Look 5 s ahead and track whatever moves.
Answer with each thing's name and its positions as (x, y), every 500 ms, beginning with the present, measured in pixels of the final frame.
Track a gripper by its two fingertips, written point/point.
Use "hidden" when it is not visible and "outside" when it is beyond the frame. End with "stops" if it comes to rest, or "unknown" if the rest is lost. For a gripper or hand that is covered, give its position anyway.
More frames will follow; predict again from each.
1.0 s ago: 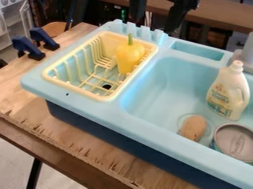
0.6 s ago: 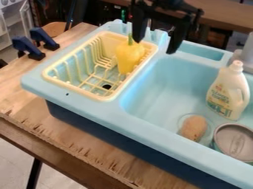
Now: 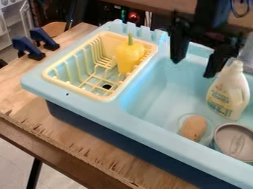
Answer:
white detergent bottle: (229, 92) (229, 92) (229, 92) (229, 92) (229, 92) (229, 92) (229, 92) (229, 91) (228, 86) (224, 80) (201, 77)
black robot gripper: (176, 63)/(207, 77) (191, 77)/(223, 90) (197, 66)/(234, 73) (201, 71)/(239, 74) (207, 64)/(241, 75) (209, 62)/(240, 75) (214, 68)/(238, 78) (218, 72)/(235, 79) (216, 65)/(233, 72) (211, 60)/(226, 66) (190, 58)/(204, 63)

